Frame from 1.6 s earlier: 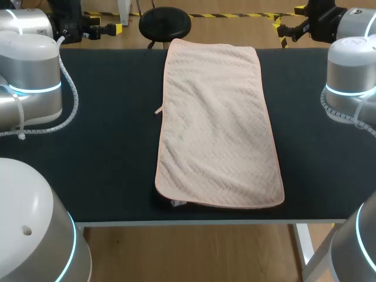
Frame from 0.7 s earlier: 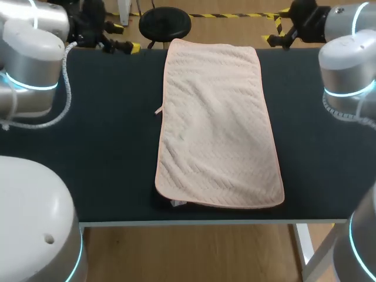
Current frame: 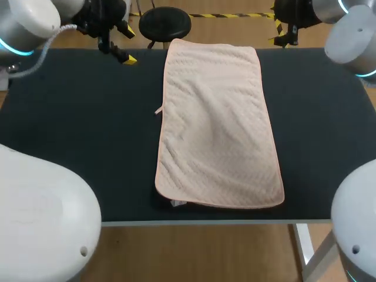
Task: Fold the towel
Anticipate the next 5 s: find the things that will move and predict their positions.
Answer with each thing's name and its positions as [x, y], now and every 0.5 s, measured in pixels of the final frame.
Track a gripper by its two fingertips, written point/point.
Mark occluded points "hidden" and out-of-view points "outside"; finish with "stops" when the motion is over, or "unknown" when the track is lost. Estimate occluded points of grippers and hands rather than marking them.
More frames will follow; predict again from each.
pink towel: [217, 126] [217, 126] [217, 126] [217, 126] [217, 126] [217, 126] [217, 126] [217, 126] [217, 125] [217, 123] [216, 118]
robot's left gripper: [135, 38]/[136, 60] [164, 54]/[156, 75] [178, 76]/[168, 93] [171, 80]/[169, 97] [174, 85]/[173, 103] [169, 95]/[168, 114] [170, 100]/[168, 118] [170, 100]/[168, 118] [169, 100]/[168, 116] [168, 105]/[168, 108] [163, 90]/[163, 90]
robot's right gripper: [268, 41]/[271, 12] [262, 54]/[256, 27] [265, 71]/[262, 49] [259, 80]/[256, 56] [262, 94]/[260, 71] [258, 103]/[256, 82] [257, 109]/[255, 89] [258, 115]/[256, 95] [258, 116]/[255, 100] [259, 107]/[259, 104] [262, 89]/[262, 88]

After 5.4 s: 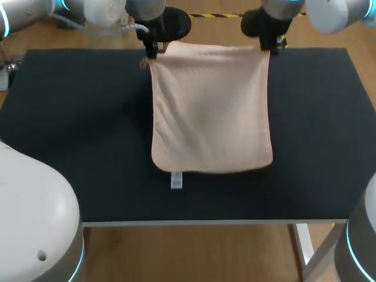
pink towel: [211, 107] [200, 54] [197, 18] [204, 33] [207, 56] [210, 77] [210, 90] [207, 94] [207, 97] stops
robot's left gripper: [154, 58]/[154, 58] outside outside outside [144, 33]/[145, 33] [146, 60]/[146, 60] [153, 70]/[153, 71] [151, 76]/[151, 76] [156, 72]/[154, 81] [135, 55]/[134, 72] [122, 54]/[121, 72]
robot's right gripper: [261, 53]/[261, 53] outside outside outside [269, 20]/[269, 19] [270, 52]/[270, 52] [264, 65]/[264, 64] [257, 72]/[257, 71] [261, 72]/[261, 60] [267, 69]/[267, 47] [267, 72]/[262, 50]

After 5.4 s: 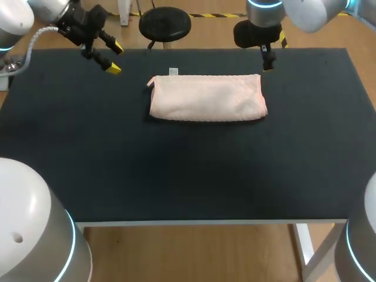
pink towel: [207, 98] [207, 98] [207, 98] [207, 98] [207, 98] [207, 98] [207, 98] [207, 98] [207, 98] [207, 97] [199, 95]
robot's right gripper: [266, 72]/[261, 49] [269, 62]/[273, 43] [276, 72]/[286, 60] [273, 66]/[287, 64] [280, 75]/[292, 83] [270, 84]/[279, 93] [256, 88]/[267, 99] [251, 89]/[261, 101] [242, 89]/[253, 101] [242, 94]/[248, 100] [234, 82]/[235, 83]

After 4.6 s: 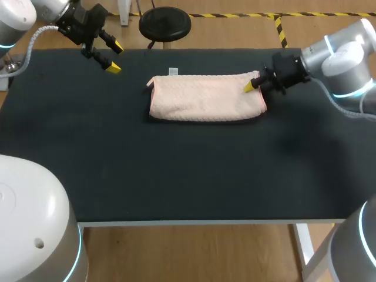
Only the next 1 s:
pink towel: [207, 97] [197, 94] [186, 92]
robot's right gripper: [243, 92]/[247, 97] [227, 79]/[228, 80] [192, 74]/[193, 74]

